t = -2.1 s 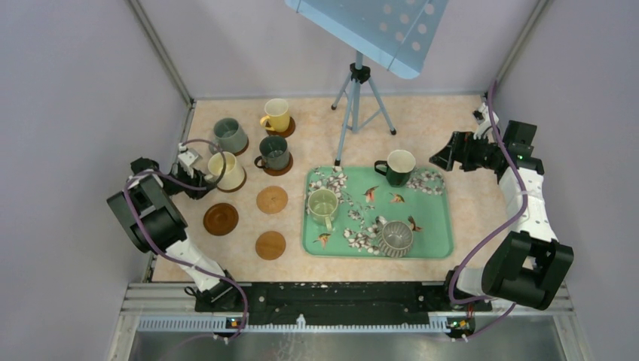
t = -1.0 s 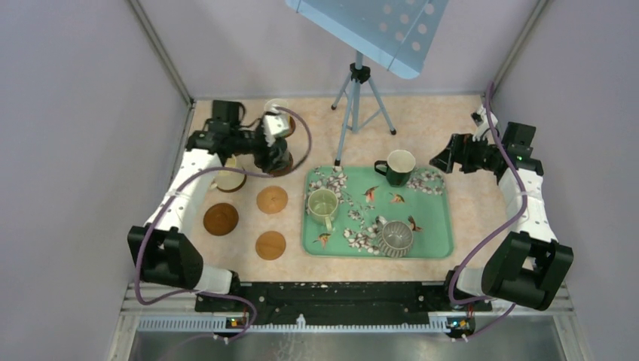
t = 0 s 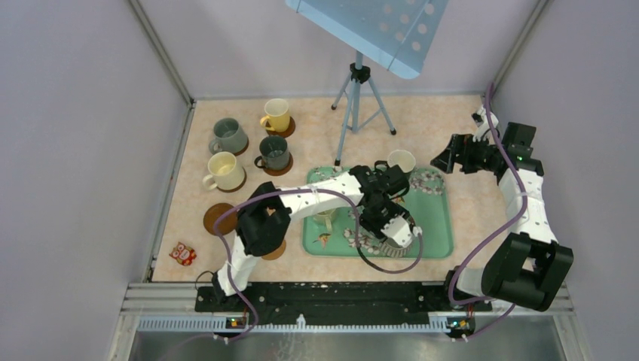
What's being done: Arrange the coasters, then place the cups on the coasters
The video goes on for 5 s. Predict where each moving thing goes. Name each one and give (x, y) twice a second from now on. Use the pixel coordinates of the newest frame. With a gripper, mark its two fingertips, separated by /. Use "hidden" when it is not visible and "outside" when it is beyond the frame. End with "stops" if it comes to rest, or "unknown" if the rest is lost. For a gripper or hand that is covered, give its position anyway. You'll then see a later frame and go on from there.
grey ribbed mug: (395, 238) (392, 235) (389, 231) (380, 202) (329, 175) (254, 168) (227, 196) (218, 208) (217, 211) (217, 214) (217, 217)
robot's left gripper: (386, 218)/(373, 231) (382, 223)/(378, 227) (377, 224)/(374, 228) (368, 199)/(367, 203) (316, 161)/(317, 164) (241, 180)/(243, 184) (214, 208)/(217, 210) (204, 221)/(207, 224) (204, 226)/(207, 229) (204, 227)/(208, 231) (201, 227)/(209, 235)

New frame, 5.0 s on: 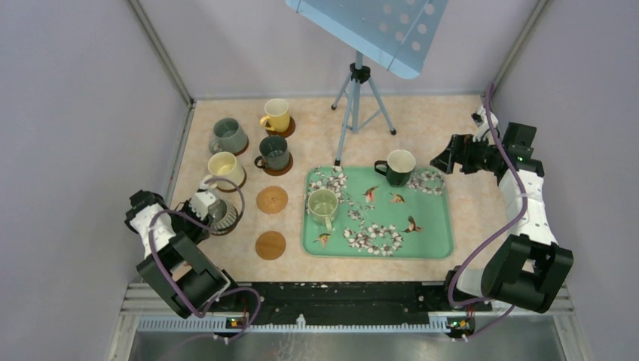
dark mug with white interior: (397, 168) (397, 168) (397, 168) (397, 168) (397, 168) (397, 168) (398, 168) (400, 168) (390, 170) (349, 170) (308, 170)
robot's left gripper: (201, 227)/(209, 236) (194, 222)/(208, 238) (184, 179)/(200, 198) (296, 143)/(302, 166) (364, 154)/(365, 176) (375, 158)/(374, 178) (381, 161)/(380, 175) (384, 169)/(384, 172) (380, 176)/(380, 179) (365, 168)/(366, 171) (290, 151)/(291, 154)

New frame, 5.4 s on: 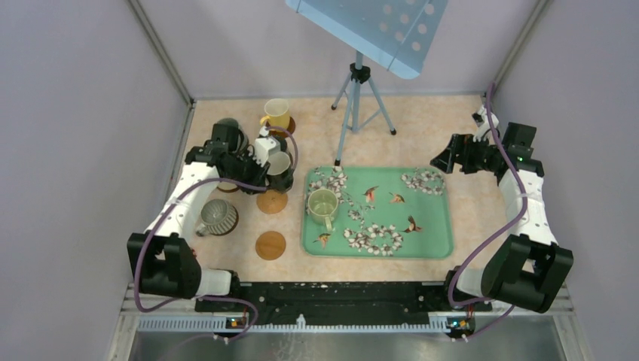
dark mug with white interior: (278, 171) (270, 182) (268, 186) (268, 189) stops
robot's left gripper: (264, 187)/(266, 189) (256, 199)/(258, 200) (255, 203)/(257, 205) (255, 204)/(257, 206) (254, 205)/(257, 207) (249, 200)/(260, 210) (247, 199)/(259, 211) (243, 165)/(259, 181) (303, 183)/(312, 204) (308, 214)/(325, 233) (306, 213)/(328, 228)

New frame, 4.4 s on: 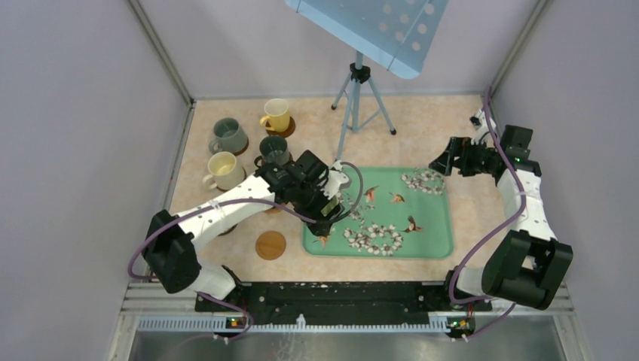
light green mug: (323, 207) (324, 206) (330, 203) (336, 200) (337, 199) (335, 199) (333, 198) (334, 199) (326, 202) (309, 205) (292, 218)
robot's left gripper: (311, 213)/(327, 233) (305, 213)/(326, 228) (313, 208)/(332, 224) (323, 196)/(341, 214) (319, 196)/(337, 213) (314, 200)/(327, 215) (314, 208)/(323, 218) (317, 210)/(321, 215) (309, 216)/(310, 218) (294, 220)/(295, 222) (275, 225)/(276, 227)

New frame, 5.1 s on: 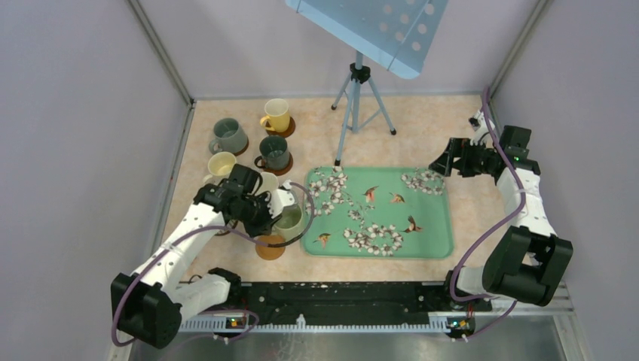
light green mug: (287, 221) (275, 236) (267, 242) stops
robot's left gripper: (269, 230)/(270, 232) (254, 243)/(255, 245) (248, 246)/(249, 249) (247, 243)/(249, 252) (245, 240)/(251, 261) (247, 221)/(252, 245) (237, 221)/(240, 231) (236, 227)/(238, 234) (236, 235)/(238, 243) (239, 238)/(241, 249) (241, 235)/(244, 251)

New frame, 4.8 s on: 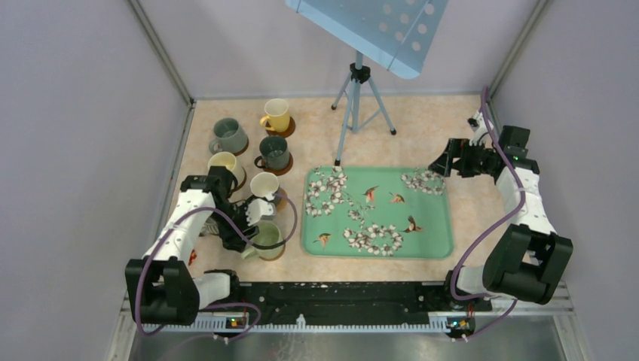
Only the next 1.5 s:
robot's left gripper: (241, 237)/(243, 251) (238, 208)/(244, 227) (236, 151)/(253, 170) (205, 140)/(226, 145)
robot's right gripper: (429, 167)/(450, 166) (427, 167)/(448, 166) (417, 172)/(438, 168) (417, 177)/(438, 171)

